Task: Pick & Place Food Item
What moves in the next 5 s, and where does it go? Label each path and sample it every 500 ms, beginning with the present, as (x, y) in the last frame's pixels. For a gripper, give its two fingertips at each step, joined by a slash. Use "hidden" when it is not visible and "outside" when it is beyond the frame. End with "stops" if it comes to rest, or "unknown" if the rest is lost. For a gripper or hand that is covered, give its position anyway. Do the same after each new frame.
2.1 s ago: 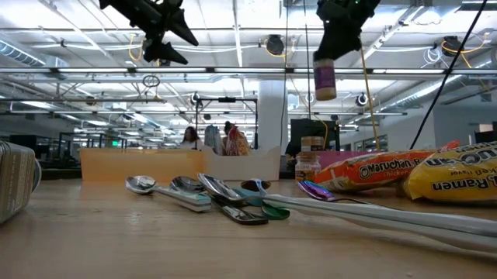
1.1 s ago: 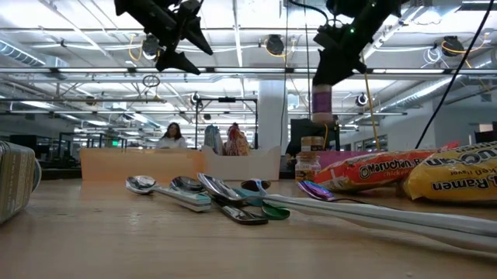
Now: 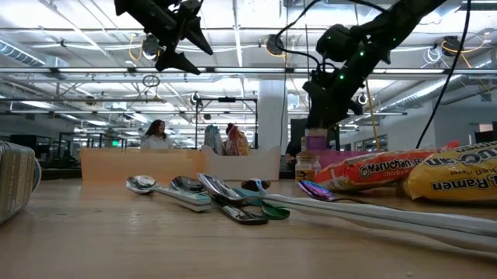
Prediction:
spice bottle with purple label: (316, 144) (317, 154) (317, 156) (314, 156) stops
robot's left gripper: (200, 73)/(212, 54) (200, 73)/(212, 54) (200, 73)/(212, 54) (200, 73)/(212, 54) (200, 74)/(211, 54) (200, 74)/(211, 54) (201, 72)/(213, 52) (203, 71)/(214, 50) (211, 50)/(213, 18) (227, 24)/outside (201, 38)/(196, 0)
robot's right gripper: (307, 126)/(317, 128) (311, 138)/(324, 141) (310, 138)/(323, 140) (308, 142)/(321, 144) (307, 142)/(321, 144) (300, 139)/(317, 142) (300, 138)/(316, 141) (299, 113)/(314, 117) (281, 26)/(284, 48) (266, 10)/(268, 37) (276, 42)/(279, 62)

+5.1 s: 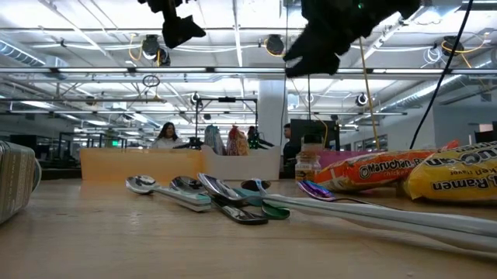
small brown spice jar: (308, 167) (308, 167) (308, 167) (308, 167) (308, 163) (318, 133) (333, 92) (355, 108) (335, 105) (323, 123) (315, 135)
robot's left gripper: (204, 36)/outside (212, 35)/outside (212, 35)/outside (212, 35)/outside (212, 35)/outside (213, 35)/outside (213, 40)/(211, 8) (213, 41)/(211, 10) (213, 41)/(211, 10) (211, 43)/(209, 12) (210, 44)/(208, 13)
robot's right gripper: (286, 63)/(290, 78) (294, 123)/(296, 128) (302, 161)/(305, 161) (305, 171)/(308, 169) (305, 170)/(308, 169) (315, 126)/(318, 129) (332, 90)/(338, 95) (348, 108)/(354, 111) (328, 104)/(333, 105) (316, 120)/(322, 122) (311, 134)/(319, 135)

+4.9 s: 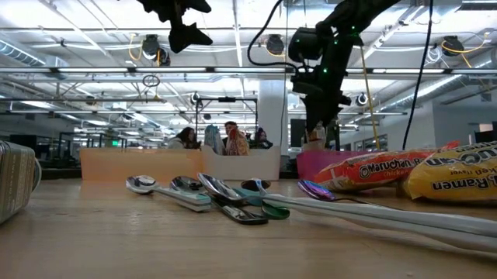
small brown spice jar: (315, 134) (314, 139) (316, 152) (318, 162) (318, 165) (318, 166) hidden hidden hidden hidden hidden
robot's right gripper: (311, 132)/(319, 132) (308, 139)/(318, 139) (311, 150)/(321, 150) (313, 159)/(324, 159) (311, 158)/(323, 159) (313, 159)/(325, 159) (319, 167)/(332, 168) (315, 167)/(328, 168) (313, 167)/(328, 168) (308, 164)/(326, 167) (308, 150)/(325, 153)

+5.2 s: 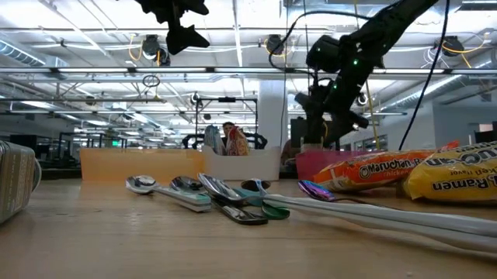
orange ramen packet: (383, 170) (383, 170) (383, 170) (383, 170) (383, 170) (383, 170) (383, 170) (380, 170) (371, 164) (327, 94) (294, 48)
robot's left gripper: (208, 46)/(206, 15) (202, 36)/(200, 5) (195, 37)/(193, 4) (195, 35)/(191, 1) (196, 37)/(193, 5) (199, 36)/(194, 5) (198, 36)/(194, 5) (198, 36)/(194, 4) (198, 36)/(195, 4) (219, 9)/outside (250, 14)/outside
robot's right gripper: (306, 139)/(323, 144) (287, 92)/(301, 104) (268, 45)/(276, 66) (302, 33)/(310, 56) (368, 67)/(385, 88) (408, 105)/(432, 117) (398, 149)/(423, 161) (402, 155)/(414, 161) (394, 139)/(394, 139) (338, 58)/(338, 58) (303, 6)/(303, 6)

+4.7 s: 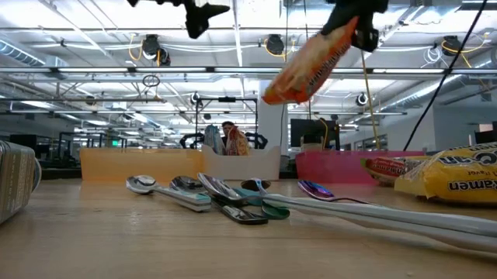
orange ramen packet: (310, 66) (283, 36) (278, 29) (277, 29) (279, 29) (281, 27) (279, 22) (274, 35) (268, 59) (273, 57) (272, 55)
robot's left gripper: (230, 10)/outside (261, 14)/outside (278, 25)/outside (280, 15)/outside (277, 5)/outside outside outside outside (272, 24)/(272, 24) (272, 24)/(272, 24) (272, 20)/(272, 20)
robot's right gripper: (324, 35)/(324, 35) (297, 1)/(297, 1) outside outside outside outside outside/(284, 3) outside/(284, 18) (284, 9)/(288, 25) (288, 24)/(294, 34) (288, 33)/(294, 42)

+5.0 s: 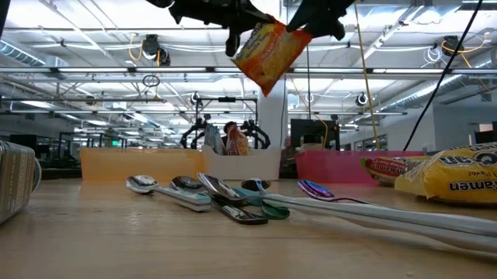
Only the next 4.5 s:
orange ramen packet: (272, 55) (269, 52) (267, 52) (271, 58) (266, 48) (252, 43) (249, 38) (250, 37) (253, 40) (252, 45)
robot's left gripper: (272, 20)/(272, 20) (272, 16)/(272, 16) (272, 16)/(272, 14) (268, 13)/outside (265, 12)/outside (263, 20)/outside (263, 22)/outside (264, 20)/(261, 3) (264, 13)/(264, 12) (262, 17)/(262, 17)
robot's right gripper: (288, 33)/(294, 42) (292, 44)/(296, 49) (292, 44)/(292, 44) (292, 36)/(292, 36) (290, 22)/(290, 22) (275, 17)/(275, 17) (272, 10)/(272, 10) (272, 8)/(272, 8) (274, 11)/(274, 11) (278, 4)/(277, 16)

